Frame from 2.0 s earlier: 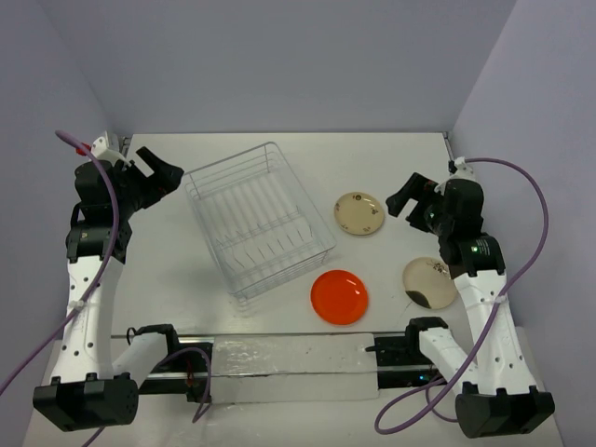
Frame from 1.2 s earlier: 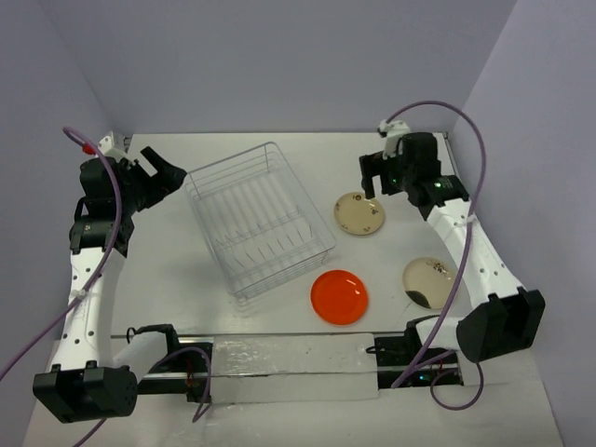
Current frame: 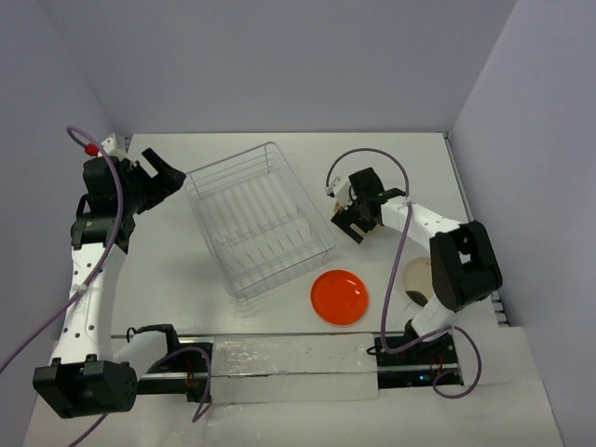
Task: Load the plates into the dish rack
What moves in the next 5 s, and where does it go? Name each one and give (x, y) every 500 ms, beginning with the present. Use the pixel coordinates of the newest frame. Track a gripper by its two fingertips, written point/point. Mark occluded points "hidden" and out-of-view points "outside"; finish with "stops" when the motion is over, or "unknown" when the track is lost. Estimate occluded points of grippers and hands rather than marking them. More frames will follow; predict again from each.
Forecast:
beige plate with small floral marks: (359, 213) (360, 209) (360, 206) hidden hidden (304, 172) (291, 201) (292, 202) (293, 204) (296, 208) (298, 218)
robot's right gripper: (355, 236)/(373, 214) (355, 233)/(367, 216) (355, 224)/(360, 216) (358, 216)/(358, 216) (356, 174)/(356, 174) (322, 172)/(322, 171) (300, 209)/(300, 209) (299, 202)/(299, 202) (297, 204)/(297, 204) (298, 206)/(299, 205) (297, 209)/(302, 205)

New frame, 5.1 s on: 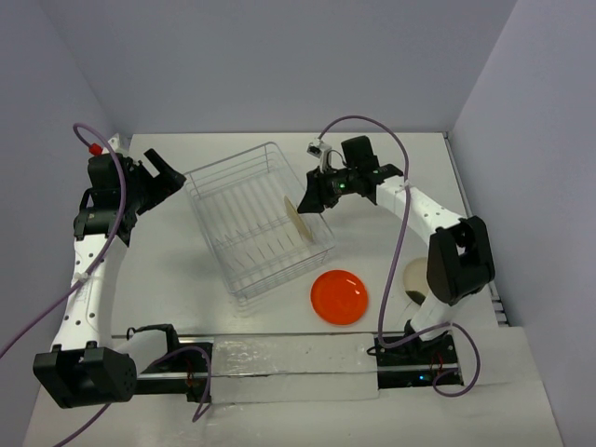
orange plate: (339, 297) (339, 297) (339, 297) (339, 297) (339, 297) (342, 299) (345, 293) (359, 278) (304, 199) (249, 201) (259, 200)
robot's left gripper: (158, 193)/(183, 177) (156, 194)/(182, 177) (149, 195)/(176, 177) (148, 195)/(176, 177) (163, 189)/(190, 175) (155, 201)/(184, 190) stops
robot's right gripper: (298, 210)/(304, 205) (310, 214)/(332, 195) (301, 297)/(328, 276) (303, 317)/(326, 299) (314, 314)/(320, 310) (318, 308)/(318, 308) (323, 296)/(324, 295) (344, 278)/(344, 278) (297, 205)/(298, 205) (248, 202)/(248, 202) (258, 198)/(258, 198)

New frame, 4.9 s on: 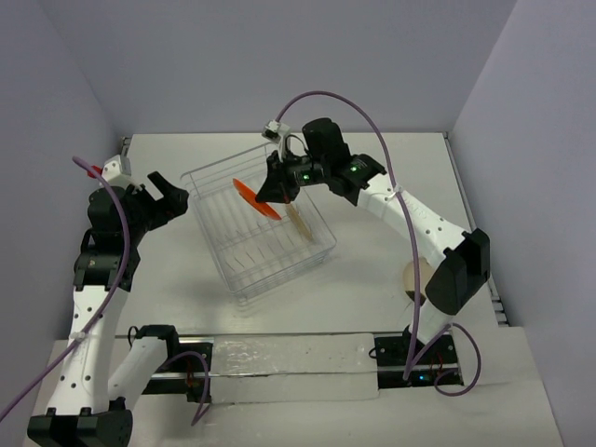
orange plate: (257, 199) (268, 206) (268, 208) (268, 209) (268, 215) (267, 228) (268, 223) (270, 226) (269, 232) stops
robot's right gripper: (256, 198)/(256, 198) (266, 202)/(267, 202) (266, 205)/(266, 204) (268, 209)/(268, 209) (268, 215)/(268, 215) (269, 225)/(269, 225) (271, 218)/(271, 218) (270, 218)/(274, 216) (284, 200)/(304, 186) (373, 212)/(404, 224) (398, 260)/(430, 272)

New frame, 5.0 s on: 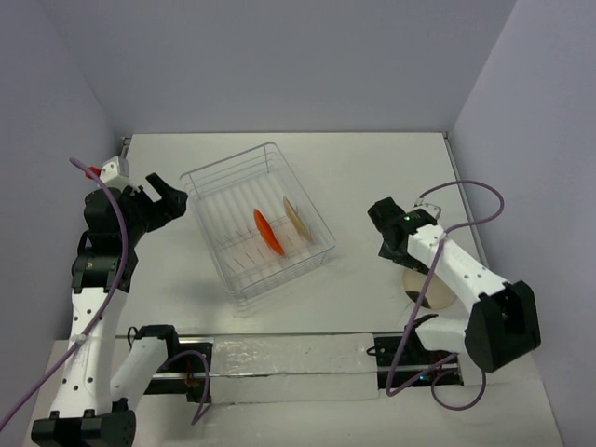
cream plate with dark patch: (430, 283) (430, 283) (431, 283) (437, 287) (440, 289) (443, 291) (443, 289) (394, 245) (320, 180) (262, 207) (242, 224)
robot's right gripper: (398, 258)/(429, 271) (398, 273)/(428, 279) (401, 279)/(427, 281) (410, 275)/(420, 276) (412, 277)/(422, 277) (418, 278)/(422, 278) (420, 277)/(420, 277) (409, 222)/(409, 223) (315, 180)/(316, 180) (255, 223)/(255, 223) (245, 228)/(245, 228)

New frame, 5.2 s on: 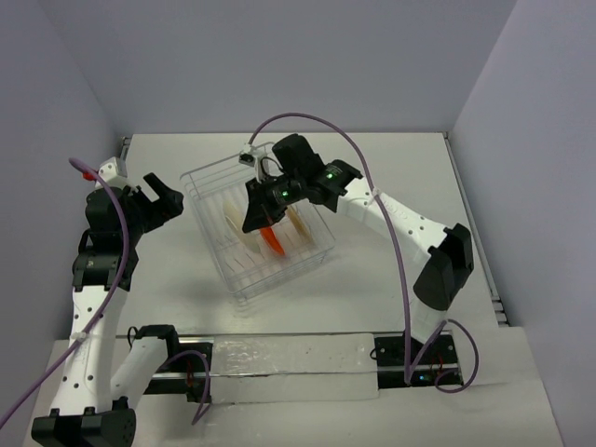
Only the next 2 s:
cream plate with dark patch: (241, 226) (244, 233) (250, 240) stops
robot's right gripper: (243, 230)/(243, 229) (243, 236)/(243, 236) (245, 238)/(247, 237) (239, 226)/(251, 217) (345, 188)/(371, 192)

